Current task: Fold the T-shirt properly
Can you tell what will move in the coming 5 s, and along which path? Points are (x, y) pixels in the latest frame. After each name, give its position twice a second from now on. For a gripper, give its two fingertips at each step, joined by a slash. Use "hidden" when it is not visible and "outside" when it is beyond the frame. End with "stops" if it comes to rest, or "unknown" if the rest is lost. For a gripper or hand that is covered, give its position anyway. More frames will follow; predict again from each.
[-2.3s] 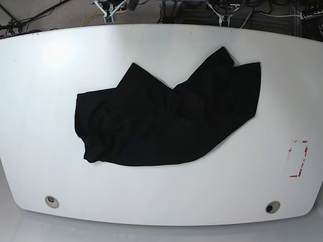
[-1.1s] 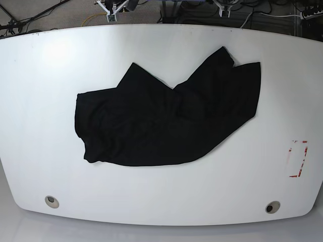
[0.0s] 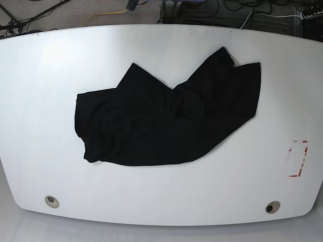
robot's left gripper: outside (269, 4)/(254, 3) (278, 24)/(263, 23) (282, 39)/(260, 38) (283, 49)/(262, 49) (284, 58)/(262, 58) (284, 58)/(262, 58) (284, 58)/(262, 58) (284, 59)/(263, 60) (285, 62)/(263, 63) (283, 73)/(264, 78)
robot's right gripper: outside outside (101, 28)/(94, 28) (110, 69)/(102, 71) (116, 102)/(99, 106) (112, 119)/(96, 121) (107, 130)/(95, 128) (96, 144)/(84, 141) (95, 146)/(83, 142) (107, 152)/(95, 148) (102, 146)/(102, 146)

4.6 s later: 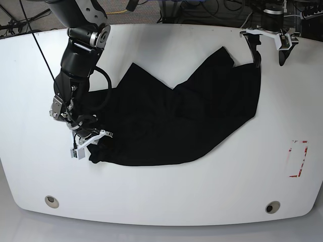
black T-shirt: (169, 116) (169, 116) (169, 116) (168, 115) (166, 113) (167, 103) (170, 105) (174, 129) (189, 177) (198, 204) (166, 171)
robot's left gripper: (284, 66)/(262, 67) (286, 77)/(267, 82) (272, 82)/(253, 85) (266, 77)/(247, 79) (234, 81)/(234, 81) (267, 94)/(266, 94) (289, 134)/(288, 134) (300, 176)/(299, 176) (319, 224)/(318, 224) outside (312, 188)/(311, 188)
robot's right gripper: (106, 149)/(100, 147) (99, 146)/(99, 146) (97, 145)/(96, 145) (97, 145)/(96, 144) (93, 143)/(92, 143) (86, 129)/(85, 129) (78, 133)/(77, 133) (64, 169)/(63, 169) (58, 231)/(57, 231) outside (61, 178)/(61, 178)

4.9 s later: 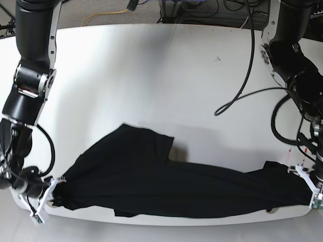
black T-shirt: (167, 181) (165, 143) (167, 138) (168, 136) (167, 137) (167, 136) (167, 136) (166, 132) (168, 124) (176, 107) (181, 102)
robot's left gripper: outside (289, 133)/(288, 133) (286, 103)/(285, 103) (289, 118)/(288, 118) (288, 117)/(288, 117) (288, 116)/(287, 116) (288, 116)/(287, 116) (288, 116)/(287, 116) (284, 107)/(283, 106) (299, 75)/(299, 75) (309, 67)/(308, 67)
robot's right gripper: (62, 208)/(62, 208) (73, 128)/(72, 129) (69, 116)/(68, 116) (87, 143)/(85, 143) (78, 119)/(63, 118) (84, 90)/(71, 89) (102, 93)/(90, 90) (107, 89)/(106, 89) (98, 70)/(97, 70) (101, 45)/(100, 45) (104, 39)/(102, 39)

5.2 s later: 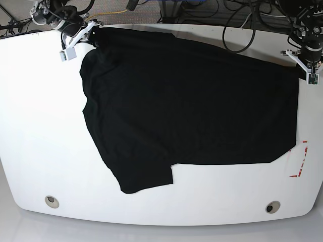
black T-shirt: (181, 104) (178, 104) (174, 100) (171, 108) (170, 117) (172, 122) stops
robot's left gripper: (311, 78)/(310, 77) (311, 85)/(310, 85) (298, 63)/(297, 63) (296, 85)/(295, 85) (285, 109)/(284, 108) (280, 112)/(279, 111) (284, 117)/(270, 110) (282, 109)/(269, 102) (276, 100)/(263, 93) (275, 98)/(263, 92) (272, 96)/(263, 92)
robot's right gripper: (105, 46)/(104, 46) (86, 55)/(85, 56) (80, 53)/(78, 53) (78, 66)/(77, 66) (78, 88)/(77, 88) (82, 110)/(81, 110) (81, 108)/(69, 105) (88, 78)/(74, 78) (97, 84)/(83, 82) (105, 83)/(101, 82) (101, 86)/(100, 86)

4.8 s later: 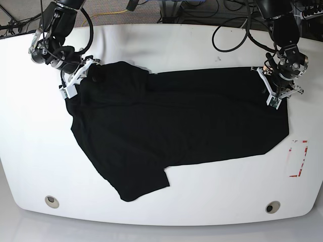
black T-shirt: (172, 122) (173, 125) (174, 125) (176, 123) (177, 122) (177, 122) (176, 117) (174, 103) (172, 90) stops
robot's left gripper: (272, 96)/(263, 92) (272, 96)/(263, 91) (273, 96)/(264, 91) (278, 95)/(268, 91) (306, 97)/(288, 94) (304, 76)/(287, 74) (289, 82)/(288, 82) (296, 65)/(296, 65) (300, 60)/(293, 58) (304, 78)/(290, 75) (308, 102)/(294, 100)
robot's right gripper: (102, 81)/(101, 81) (95, 103)/(94, 103) (87, 123)/(82, 123) (74, 102)/(58, 104) (81, 93)/(64, 96) (85, 95)/(73, 97) (79, 90)/(77, 90) (78, 62)/(76, 62) (75, 48)/(69, 50) (81, 66)/(60, 72) (78, 101)/(58, 104)

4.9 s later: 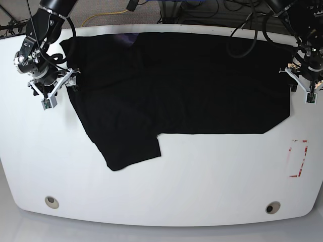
black T-shirt: (172, 90) (172, 90) (172, 90) (172, 90) (173, 90) (173, 91) (176, 91) (182, 87) (182, 74) (175, 67) (178, 67)
robot's left gripper: (311, 99)/(296, 97) (303, 112)/(289, 111) (297, 115)/(283, 113) (298, 122)/(281, 122) (293, 125)/(271, 130) (278, 132)/(277, 132) (285, 136)/(284, 136) (291, 132)/(291, 132) (288, 110)/(288, 110) (293, 91)/(278, 84) (313, 103)/(295, 97)
robot's right gripper: (78, 91)/(57, 96) (76, 125)/(59, 124) (88, 137)/(72, 135) (112, 143)/(97, 142) (110, 141)/(105, 141) (108, 140)/(107, 140) (106, 146)/(106, 146) (102, 131)/(101, 131) (93, 95)/(93, 95) (102, 76)/(88, 81) (86, 81)/(71, 84)

